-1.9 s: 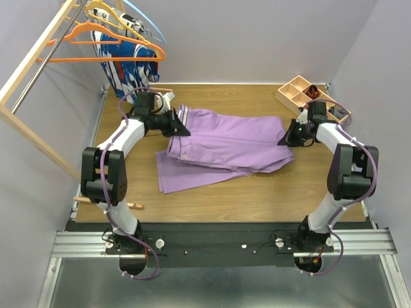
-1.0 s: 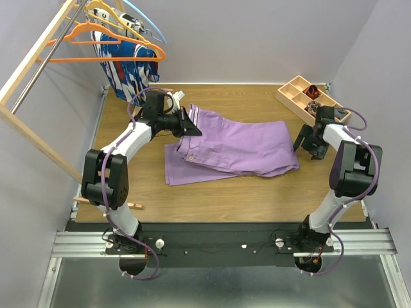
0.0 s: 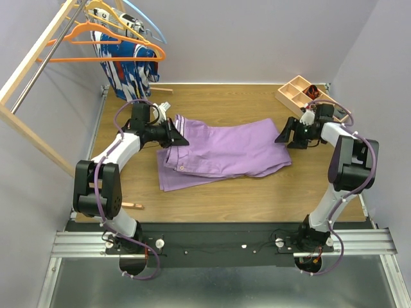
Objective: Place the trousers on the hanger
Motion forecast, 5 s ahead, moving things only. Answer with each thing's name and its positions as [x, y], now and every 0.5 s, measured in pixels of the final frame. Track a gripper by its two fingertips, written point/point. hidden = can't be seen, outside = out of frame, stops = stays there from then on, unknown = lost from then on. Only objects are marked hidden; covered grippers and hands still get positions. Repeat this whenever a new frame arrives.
purple trousers: [222, 151] [220, 155] [219, 154] [226, 153] [228, 156] [241, 155] [244, 154] [244, 154] [249, 153] [250, 151] [245, 149]
robot's left gripper: [188, 143]/[188, 143] [185, 150]/[185, 150] [184, 146]/[184, 146] [188, 144]/[188, 144] [185, 154]/[185, 154] [157, 165]/[169, 158] [164, 161]/[177, 155] [179, 160]/[192, 156] [194, 153]/[205, 150] [201, 145]/[201, 145] [190, 140]/[195, 139]
robot's right gripper: [275, 141]/[287, 146] [270, 141]/[278, 145] [270, 146]/[270, 146] [281, 145]/[281, 145] [279, 148]/[279, 148] [289, 147]/[289, 147] [293, 147]/[293, 147] [290, 146]/[296, 149] [286, 146]/[298, 152] [285, 148]/[297, 154] [282, 149]/[293, 155]

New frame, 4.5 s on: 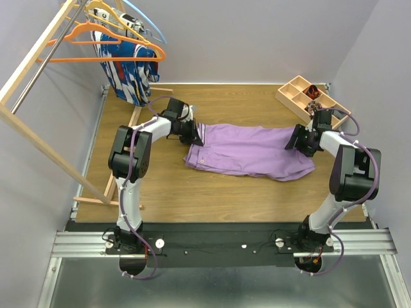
purple trousers: [250, 151] [245, 149] [241, 148] [237, 146] stops
orange hanger: [101, 47] [101, 47] [101, 47] [101, 47] [99, 46] [99, 46] [101, 45] [102, 45] [96, 39] [101, 37] [114, 44]
robot's left gripper: [201, 145]/[201, 145] [190, 140]/[195, 139] [167, 127]/[179, 125] [131, 62]/[142, 55] [134, 43]/[141, 34] [135, 46]/[140, 36] [134, 45]/[138, 34] [132, 38]/[134, 33] [133, 37]/[134, 35] [137, 33]/[137, 31] [150, 45]/[150, 44]
robot's right gripper: [285, 148]/[297, 154] [282, 149]/[293, 155] [280, 148]/[291, 154] [278, 147]/[289, 152] [277, 146]/[287, 151] [277, 145]/[286, 151] stops

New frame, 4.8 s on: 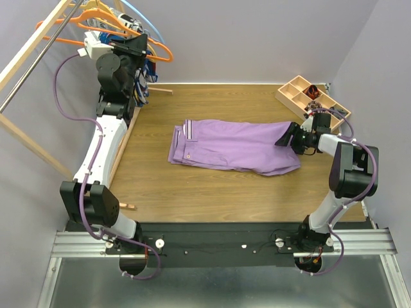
purple trousers: [234, 146] [234, 146] [234, 146] [234, 147] [235, 149] [237, 147] [236, 145] [230, 147] [226, 146] [222, 144] [221, 143]
orange hanger: [104, 36] [130, 57] [157, 77] [194, 91] [242, 107] [257, 128] [254, 140] [248, 144] [244, 145] [243, 145] [241, 143]
robot's left gripper: [143, 36]/[144, 35] [168, 65]/[169, 64] [185, 93]/[185, 93] [217, 117]/[218, 117] [250, 135]/[250, 135] [258, 149]/[258, 148] [257, 153]/[257, 152] [246, 159]/[246, 158] [238, 160]/[238, 159] [238, 160]/[238, 159] [235, 157]/[235, 157]
robot's right gripper: [275, 144]/[285, 150] [275, 143]/[284, 149] [275, 143]/[284, 149] [276, 147]/[283, 151] [279, 156]/[279, 156] [283, 135]/[283, 135] [268, 130]/[268, 130] [255, 147]/[255, 147] [246, 154]/[246, 154] [236, 154]/[236, 154] [229, 151]/[236, 157]

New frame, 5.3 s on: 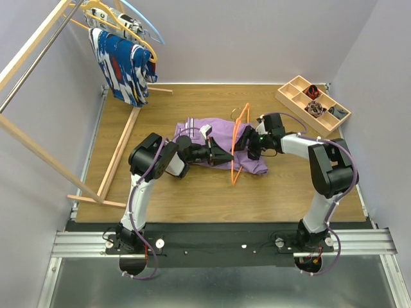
orange hanger: [240, 142] [241, 142] [239, 141] [239, 134] stops
robot's left gripper: [233, 157]/[233, 157] [232, 155]/[232, 154] [229, 154]/[229, 154] [229, 148]/[229, 148] [228, 148]/[228, 148] [227, 149]/[227, 149] [227, 147]/[227, 147] [227, 147]/[227, 147] [230, 144]/[230, 144] [233, 145]/[233, 145] [234, 145]/[234, 145]
robot's right gripper: [230, 150]/[239, 157] [234, 147]/[245, 155] [233, 146]/[244, 153] [228, 136]/[239, 145] [228, 134]/[240, 144] [233, 139]/[247, 149] [237, 140]/[252, 149] [246, 137]/[260, 146] [233, 123]/[244, 129] [227, 126]/[239, 130] [233, 129]/[236, 130]

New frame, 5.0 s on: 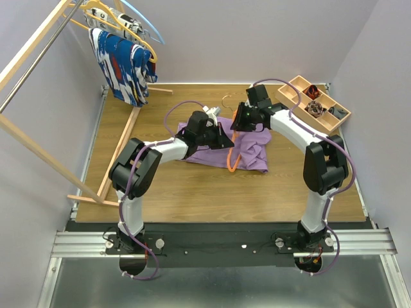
purple trousers: [226, 144] [226, 145] [228, 147] [231, 152] stops
orange hanger: [239, 131] [240, 132] [244, 136] [248, 144] [251, 148] [255, 151] [257, 154] stops
robot's left gripper: [234, 145]/[234, 145] [231, 137]/[237, 137] [229, 133]/[235, 133] [229, 144]/[235, 144] [221, 144]/[226, 144] [219, 144]/[225, 143] [219, 144]/[226, 142] [230, 151]/[236, 153] [244, 161]/[249, 167] [245, 163]/[252, 169] [249, 163]/[256, 168]
robot's right gripper: [232, 128]/[236, 129] [234, 129]/[237, 129] [240, 133]/[242, 133] [245, 143]/[247, 144] [250, 148]/[252, 148] [255, 152]/[256, 153] [260, 157]/[260, 157] stops

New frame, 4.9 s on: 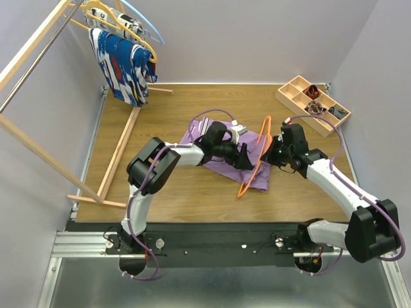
purple trousers: [228, 152] [228, 152] [226, 150] [220, 145] [214, 139] [208, 138] [203, 137] [202, 136] [202, 135] [209, 138] [218, 141]
orange hanger: [257, 155] [257, 154] [257, 152] [255, 147] [251, 142] [245, 140] [238, 139] [235, 139] [232, 140] [243, 140] [254, 138]
robot's left gripper: [245, 163]/[253, 168] [255, 167]/[255, 167] [244, 147]/[244, 147] [236, 130]/[236, 130] [231, 121]/[231, 121] [214, 122]/[214, 122] [214, 118]/[214, 118] [215, 112]/[215, 112] [215, 110]/[215, 110] [204, 124]/[204, 124] [193, 136]/[199, 138]
robot's right gripper: [262, 158]/[262, 158] [262, 158]/[262, 158] [265, 157]/[265, 157] [266, 152]/[266, 152] [263, 147]/[263, 147] [256, 146]/[256, 146] [247, 143]/[247, 143] [245, 143]/[245, 143] [242, 146]/[242, 146] [253, 144]/[253, 144] [267, 137]/[267, 137]

